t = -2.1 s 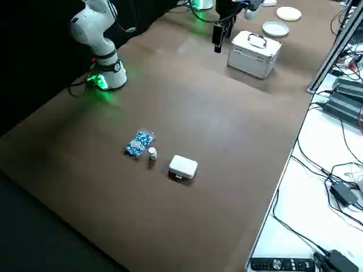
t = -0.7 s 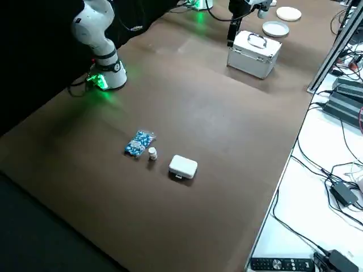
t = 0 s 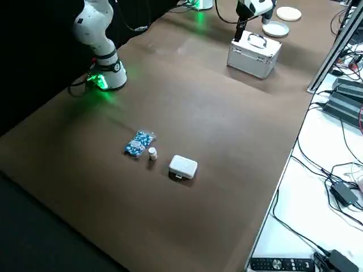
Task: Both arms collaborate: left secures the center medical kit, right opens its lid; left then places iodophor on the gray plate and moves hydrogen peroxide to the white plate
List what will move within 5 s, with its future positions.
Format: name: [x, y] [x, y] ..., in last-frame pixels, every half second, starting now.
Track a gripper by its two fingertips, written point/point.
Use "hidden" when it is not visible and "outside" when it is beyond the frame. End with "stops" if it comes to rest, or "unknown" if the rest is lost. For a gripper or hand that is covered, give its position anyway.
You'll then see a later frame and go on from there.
left gripper: [238, 27]/[249, 30] [242, 25]/[254, 28] [246, 23]/[259, 26] [250, 23]/[263, 26] [251, 28]/[265, 31] [251, 32]/[265, 36] [252, 33]/[265, 37] stops
right gripper: outside outside outside [261, 34]/[275, 40] [259, 37]/[273, 42] [257, 39]/[272, 45] [257, 40]/[271, 46] stops

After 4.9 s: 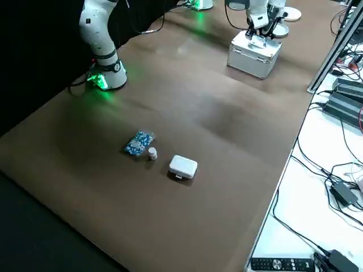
left gripper: [252, 35]/[265, 39] [254, 36]/[263, 38] [256, 36]/[261, 38] [257, 36]/[260, 37] [257, 36]/[260, 37] [256, 36]/[260, 37] [256, 36]/[259, 37] [255, 36]/[258, 37] [253, 38]/[256, 39] [251, 40]/[254, 41] [250, 42]/[253, 43]

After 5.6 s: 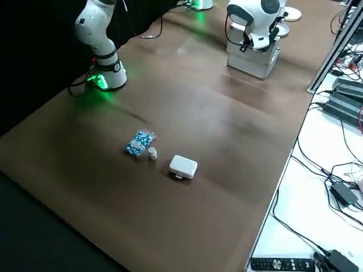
left gripper: [248, 44]/[252, 45] [247, 45]/[253, 47] [245, 46]/[253, 49] [244, 47]/[254, 51] [241, 50]/[252, 53] [238, 52]/[251, 56] [231, 50]/[242, 54] [222, 46]/[233, 49] [215, 43]/[225, 46] [208, 39]/[218, 43] [206, 39]/[217, 42]
right gripper: [256, 42]/[270, 48] [258, 40]/[272, 45] [259, 37]/[273, 43] [261, 35]/[275, 40] [263, 29]/[277, 34] [265, 23]/[279, 29] [259, 22]/[273, 28] [253, 25]/[267, 30] [249, 29]/[264, 34] [245, 32]/[260, 37] [243, 36]/[257, 41]

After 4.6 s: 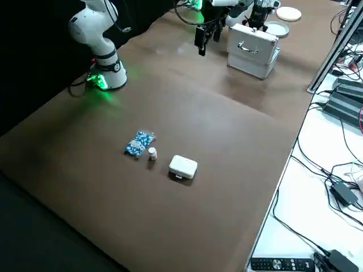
left gripper: [206, 39]/[217, 42] [206, 39]/[217, 42] [206, 39]/[217, 42] [206, 39]/[217, 42] [207, 38]/[218, 41] [208, 38]/[218, 41] [209, 38]/[219, 40] [209, 38]/[219, 41] [210, 38]/[220, 41] [213, 37]/[223, 39] [216, 35]/[225, 38]
right gripper: [244, 33]/[259, 38] [243, 37]/[256, 42] [242, 40]/[254, 43] [242, 42]/[252, 45] [242, 43]/[251, 46] [242, 44]/[250, 47] [242, 45]/[249, 48] [243, 46]/[249, 48] [243, 44]/[249, 46] [244, 40]/[250, 42] [245, 36]/[251, 37]

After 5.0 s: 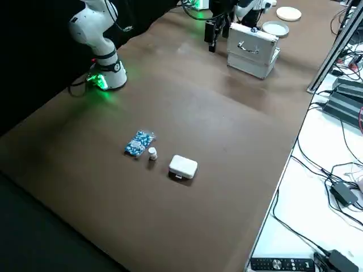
brown iodophor bottle: hidden hidden hidden [296, 1] hidden hidden [296, 1] [293, 3] [289, 7] [284, 11] [281, 17]
right gripper: [245, 36]/[251, 37] [262, 24]/[268, 25] [279, 11]/[285, 13] [292, 2]/[299, 3] outside outside outside outside outside [282, 6]/[289, 7] [278, 11]/[286, 13]

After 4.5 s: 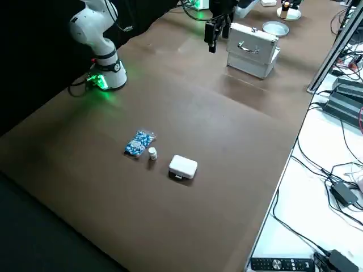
brown iodophor bottle: [284, 11] [281, 17] [279, 20] [278, 22] stops
right gripper: [282, 6]/[289, 7] [278, 12]/[285, 14] [276, 15]/[284, 17] [275, 17]/[283, 19] [275, 19]/[282, 20] outside outside outside outside [268, 19]/[273, 23] [263, 25]/[268, 29]

